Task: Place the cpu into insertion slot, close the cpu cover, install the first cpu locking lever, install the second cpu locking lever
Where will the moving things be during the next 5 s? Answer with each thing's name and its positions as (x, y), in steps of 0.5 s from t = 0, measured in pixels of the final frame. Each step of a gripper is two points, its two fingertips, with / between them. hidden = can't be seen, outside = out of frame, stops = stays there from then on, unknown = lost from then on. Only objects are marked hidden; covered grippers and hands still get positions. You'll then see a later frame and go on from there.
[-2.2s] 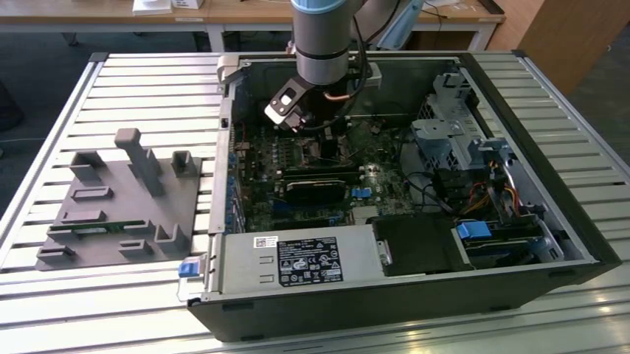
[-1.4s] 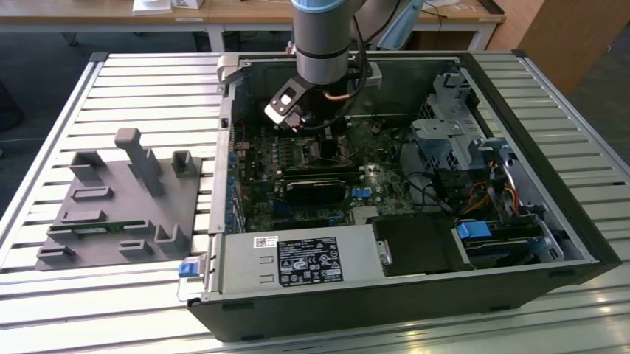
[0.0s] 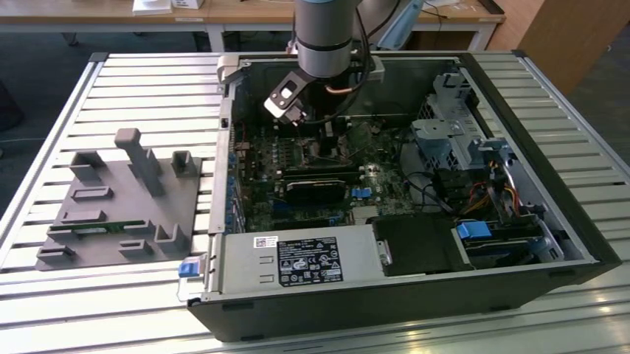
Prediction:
gripper: (324, 160)/(322, 148) (323, 157)/(322, 151) (323, 153)/(323, 153) (322, 153)/(322, 153) (322, 152)/(322, 152) (322, 151)/(322, 150) (322, 149)/(322, 149) stops

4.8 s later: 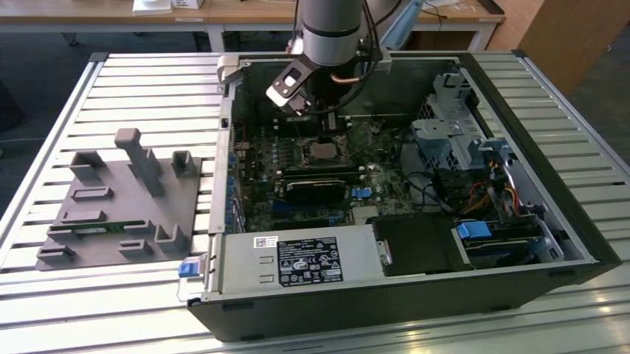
gripper: (325, 148)/(325, 148) (328, 146)/(328, 145) (329, 140)/(329, 140) (336, 139)/(336, 139) (340, 135)/(339, 135) (347, 135)/(347, 135) (355, 134)/(355, 134) (359, 134)/(359, 134) (362, 134)/(362, 134) stops

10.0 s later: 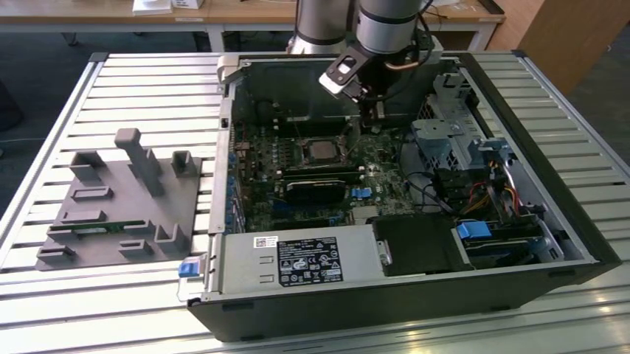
metal CPU locking lever: (352, 147) (350, 147) (348, 147) (345, 147) (343, 147) (341, 147) (339, 148) (337, 150) (336, 151) stops
gripper: (362, 139)/(362, 138) (356, 139)/(356, 139) (350, 140)/(350, 140) (346, 141)/(346, 141) (344, 143)/(344, 143) (341, 145)/(341, 145) (338, 148)/(338, 148) (335, 151)/(335, 151) (331, 152)/(330, 151) stops

